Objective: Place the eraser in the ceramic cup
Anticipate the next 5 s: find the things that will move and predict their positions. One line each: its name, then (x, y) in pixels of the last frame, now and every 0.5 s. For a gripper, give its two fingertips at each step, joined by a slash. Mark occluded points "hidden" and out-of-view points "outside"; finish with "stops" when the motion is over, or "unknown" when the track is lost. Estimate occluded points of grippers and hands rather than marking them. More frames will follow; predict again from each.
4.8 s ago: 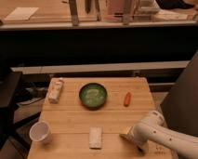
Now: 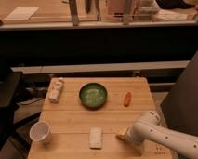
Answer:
robot's right gripper: (136, 151)/(117, 136) (138, 147)/(119, 132) (142, 145)/(122, 129) (149, 140)/(129, 124) (153, 138)/(133, 123) (149, 139)/(130, 124) (148, 139)/(129, 124) (149, 140)/(129, 125) (148, 140)/(128, 125) (147, 140)/(128, 126) (147, 141)/(127, 126)

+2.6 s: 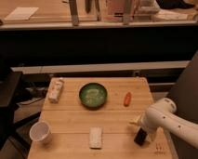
black eraser: (141, 136) (141, 136) (141, 136) (141, 136) (141, 136) (141, 136) (141, 136) (141, 136) (140, 136) (140, 132) (140, 128)
robot's right gripper: (150, 139)/(130, 124) (148, 139)/(128, 124) (148, 140)/(128, 125) (147, 140)/(128, 126) (147, 140)/(128, 126) (147, 141)/(127, 127) (146, 142)/(127, 128) (145, 142)/(129, 129) (142, 139)/(131, 131) (138, 134)/(136, 134) (139, 128)/(138, 128)

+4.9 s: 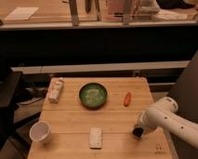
black eraser: (140, 129) (140, 124) (139, 120) (141, 118) (142, 116) (142, 114) (141, 112) (139, 109) (136, 107) (132, 105) (126, 103)
robot's right gripper: (139, 129)/(137, 129) (139, 125)/(138, 124) (140, 120)/(138, 119) (141, 118)/(139, 117) (140, 117)/(138, 115) (139, 115)/(138, 114) (140, 112)/(138, 112) (138, 110)/(137, 109) (135, 107)/(133, 107) (132, 105)/(130, 105) (128, 104)/(126, 103)

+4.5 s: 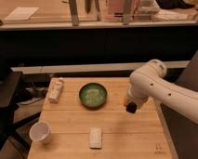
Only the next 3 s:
black eraser: (132, 105) (126, 103) (120, 102) (114, 100) (110, 99) (103, 98) (97, 98)
robot's right gripper: (132, 105)/(130, 105) (128, 104)/(126, 103) (120, 103)/(118, 102) (113, 102)/(111, 101) (109, 100)/(107, 100) (100, 100)/(98, 100) (96, 99)/(94, 99)

